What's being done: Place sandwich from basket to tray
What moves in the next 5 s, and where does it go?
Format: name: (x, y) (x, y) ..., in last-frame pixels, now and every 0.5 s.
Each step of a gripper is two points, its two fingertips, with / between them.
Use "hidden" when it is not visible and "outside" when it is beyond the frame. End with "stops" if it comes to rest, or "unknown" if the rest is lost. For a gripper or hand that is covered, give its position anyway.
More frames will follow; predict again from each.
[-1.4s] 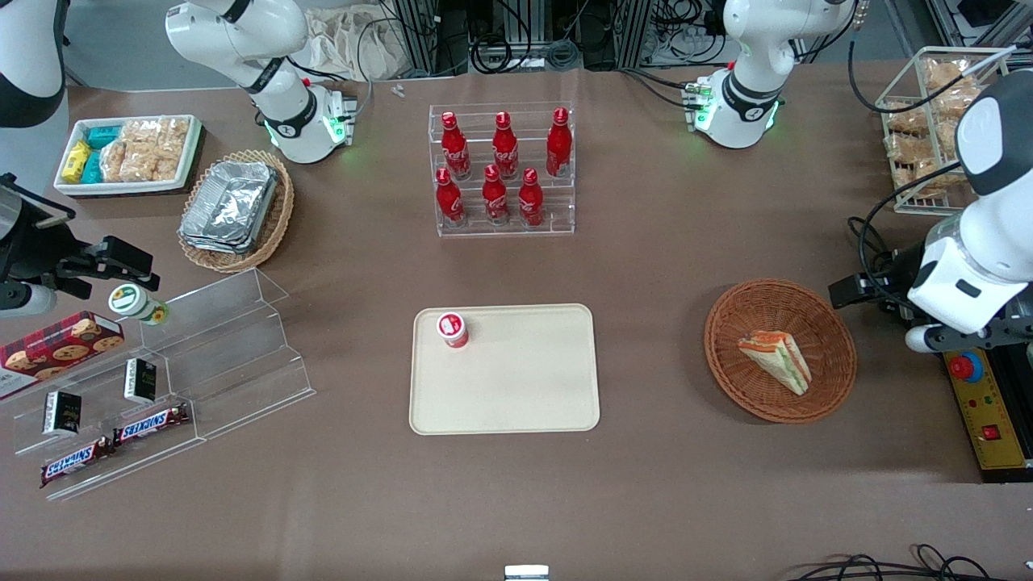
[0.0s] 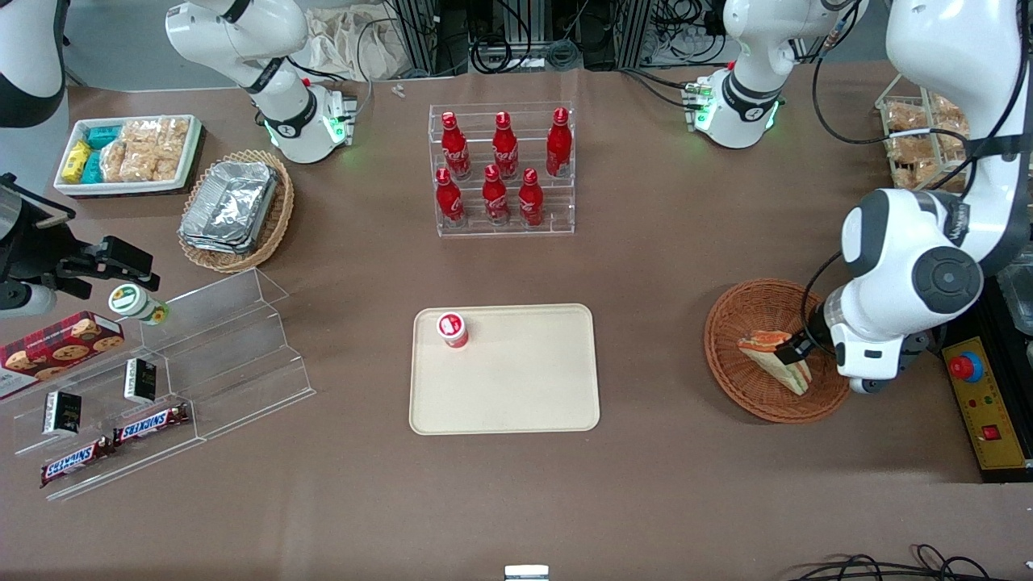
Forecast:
wrapped triangular sandwich: (776, 358) (776, 358) (776, 358) (776, 358) (777, 360) (784, 362) (796, 349) (712, 352) (631, 361) (585, 365) (571, 361)
gripper: (784, 354)/(818, 321) (778, 355)/(809, 322) (776, 359)/(807, 326) (770, 367)/(798, 334) (775, 364)/(785, 351) (787, 366)/(791, 360) (804, 347)/(809, 340) (717, 338)/(724, 333) (623, 351)/(630, 349) (585, 352)/(592, 351) (574, 352)/(581, 352)

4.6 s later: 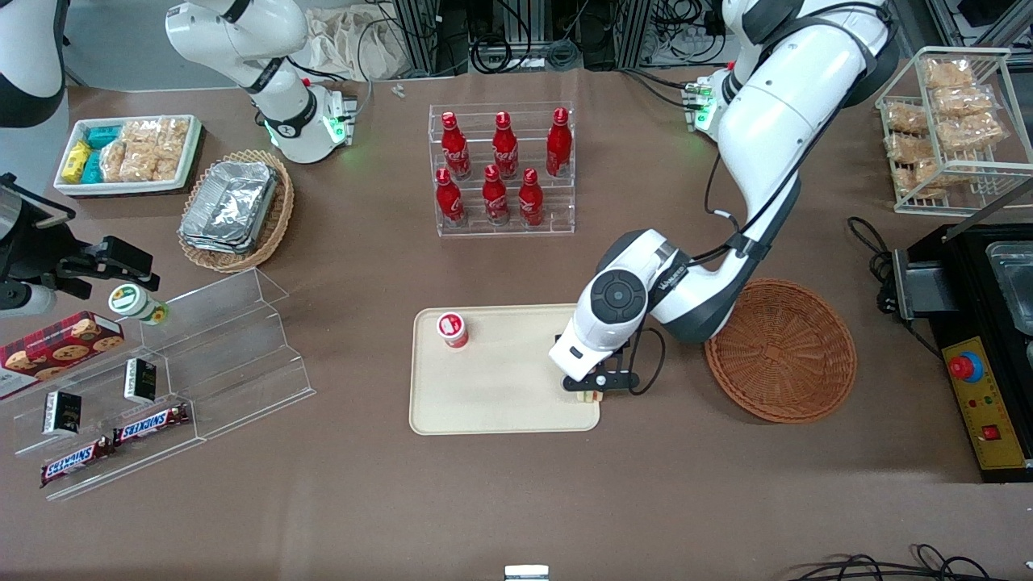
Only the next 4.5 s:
gripper: (583, 354)/(590, 353) (569, 348)/(576, 348) (558, 346)/(584, 346) (561, 358)/(606, 355) (616, 356)/(665, 348) (668, 340)/(720, 329) (756, 301)/(814, 295) (792, 291)/(853, 287) (813, 284)/(875, 283) (803, 283)/(862, 281)

